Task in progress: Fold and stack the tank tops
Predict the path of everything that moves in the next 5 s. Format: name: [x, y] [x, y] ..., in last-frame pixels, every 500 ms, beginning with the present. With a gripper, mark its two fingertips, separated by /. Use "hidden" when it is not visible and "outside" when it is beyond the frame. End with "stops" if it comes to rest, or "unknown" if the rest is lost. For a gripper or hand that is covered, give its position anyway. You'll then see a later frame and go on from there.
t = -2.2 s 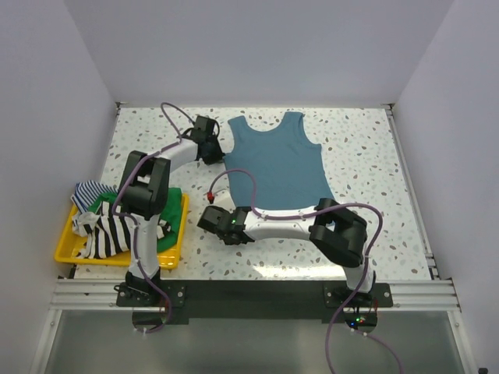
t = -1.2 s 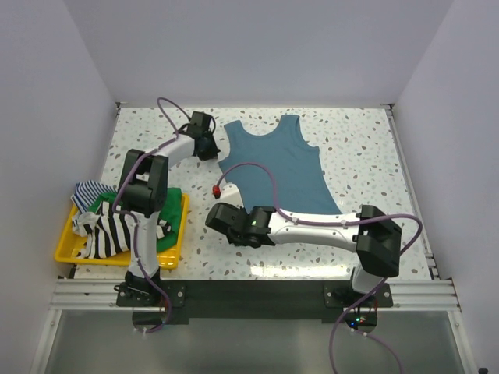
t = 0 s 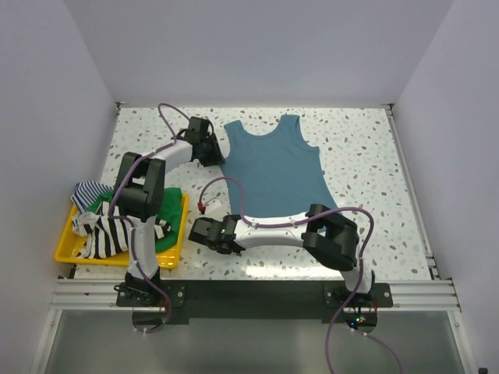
robot's left gripper: [218, 163]/[224, 161] [218, 164]/[225, 161] [219, 165]/[224, 164] [222, 160]/[222, 160] [218, 150]/[218, 150] [222, 141]/[222, 141] [246, 146]/[246, 146] [256, 150]/[256, 150] [252, 151]/[261, 149] [248, 134]/[254, 132] [244, 156]/[247, 155]
robot's right gripper: [230, 242]/[235, 239] [238, 241]/[238, 241] [237, 235]/[237, 235] [237, 237]/[237, 237] [222, 233]/[222, 233] [233, 224]/[233, 224] [256, 230]/[256, 230] [264, 235]/[264, 235] [269, 234]/[275, 233] [256, 217]/[261, 215] [258, 230]/[261, 229]

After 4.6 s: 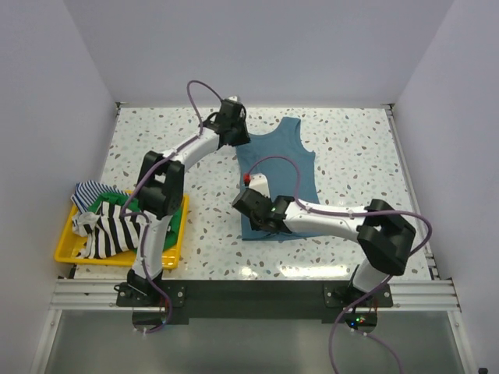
blue tank top: [278, 180] [273, 187] [267, 189] [266, 189] [266, 189] [266, 189] [266, 189] [270, 189] [274, 188] stops
robot's left gripper: [246, 142]/[250, 141] [243, 154]/[247, 153] [237, 152]/[247, 150] [238, 130]/[250, 128] [278, 214]/[290, 219] [289, 239]/[299, 246] [295, 251]/[298, 253] [302, 249]/[302, 249] [311, 244]/[319, 250] [311, 248]/[311, 248] [305, 240]/[305, 240]
robot's right gripper: [256, 220]/[261, 218] [250, 234]/[253, 233] [227, 239]/[235, 235] [279, 171]/[290, 173] [310, 178]/[318, 181] [309, 174]/[314, 176] [313, 175]/[313, 175] [322, 174]/[322, 174] [322, 173]/[322, 173] [322, 173]/[322, 173] [323, 168]/[323, 168]

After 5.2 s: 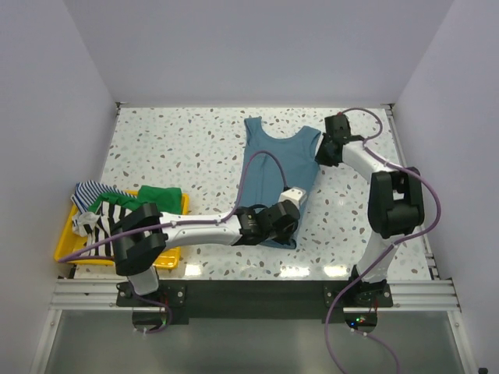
blue tank top: [275, 184] [267, 185] [264, 188] [264, 188] [264, 188] [265, 188] [268, 190] [266, 200] [262, 207] stops
robot's left gripper: [292, 235]/[292, 235] [265, 236]/[265, 236] [259, 241]/[259, 241] [258, 242]/[260, 243] [259, 207]/[263, 207] [273, 206]/[275, 207] [278, 213]/[279, 213] [276, 226]/[277, 226] [269, 233]/[270, 233] [268, 236]/[268, 236] [267, 237]/[267, 237]
robot's right gripper: [319, 162]/[319, 162] [284, 153]/[284, 153] [274, 162]/[274, 162] [270, 162]/[275, 163] [271, 154]/[282, 155] [313, 141]/[323, 144] [310, 139]/[319, 142] [311, 142]/[317, 144] [311, 145]/[312, 145] [302, 144]/[302, 144] [298, 149]/[310, 148]

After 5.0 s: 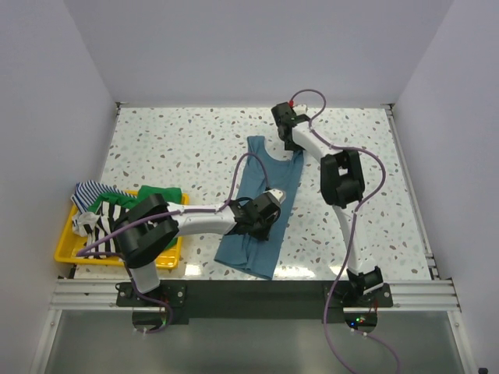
robot's left gripper: [267, 237]/[267, 237] [259, 235]/[263, 236] [236, 202]/[240, 202] [215, 192]/[218, 191] [226, 212]/[229, 212] [229, 227]/[231, 227] [228, 227]/[230, 227] [228, 227]/[230, 227] [228, 228]/[230, 227] [226, 228]/[228, 228] [228, 232]/[231, 232]
robot's right gripper: [298, 149]/[310, 148] [297, 135]/[311, 136] [274, 139]/[284, 140] [238, 136]/[248, 136] [235, 138]/[245, 138] [238, 137]/[245, 137] [242, 138]/[243, 138] [248, 129]/[248, 129] [262, 133]/[262, 133] [262, 141]/[264, 141] [257, 134]/[273, 138]

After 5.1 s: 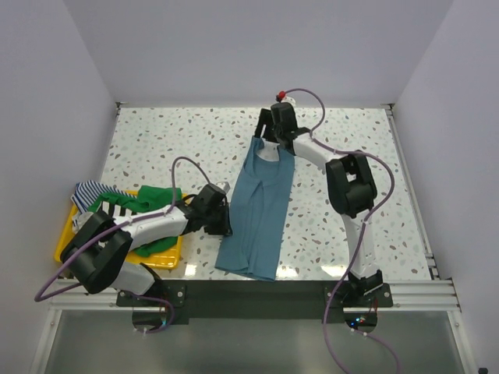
blue tank top: [259, 210] [260, 210] [262, 208] [269, 195] [272, 184] [270, 181] [270, 181] [270, 181] [270, 181] [270, 181] [269, 186]
robot's left gripper: [229, 233]/[231, 233] [242, 235]/[245, 235] [241, 235]/[245, 235] [240, 192]/[248, 191] [246, 159]/[252, 159] [236, 164]/[245, 163] [224, 233]/[236, 231] [235, 236]/[245, 234] [237, 238]/[247, 235] [244, 235]/[249, 234] [244, 241]/[244, 241]
robot's right gripper: [257, 132]/[273, 135] [272, 158]/[284, 160] [277, 178]/[289, 179] [281, 160]/[293, 162] [276, 143]/[295, 147] [291, 156]/[310, 162] [297, 219]/[314, 223] [291, 226]/[304, 230] [293, 231]/[304, 236] [293, 232]/[302, 236] [298, 242]/[298, 242]

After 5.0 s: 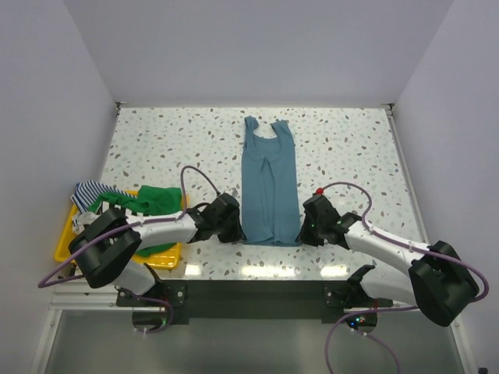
blue tank top: [270, 185] [265, 200] [263, 188] [263, 178] [264, 178] [263, 179] [261, 190] [257, 207] stops
robot's left gripper: [244, 239]/[244, 239] [231, 259]/[231, 259] [238, 211]/[238, 211] [237, 175]/[242, 174] [231, 166]/[237, 164] [242, 198]/[245, 198] [237, 222]/[239, 222] [230, 227]/[236, 226] [225, 156]/[228, 155] [241, 157]/[243, 156] [243, 158]/[245, 157]
robot's right gripper: [297, 241]/[297, 241] [297, 253]/[297, 253] [286, 221]/[286, 221] [284, 170]/[292, 173] [278, 172]/[292, 175] [275, 202]/[285, 203] [269, 220]/[279, 220] [270, 223]/[284, 222] [260, 160]/[260, 160] [252, 164]/[252, 164] [247, 158]/[247, 158]

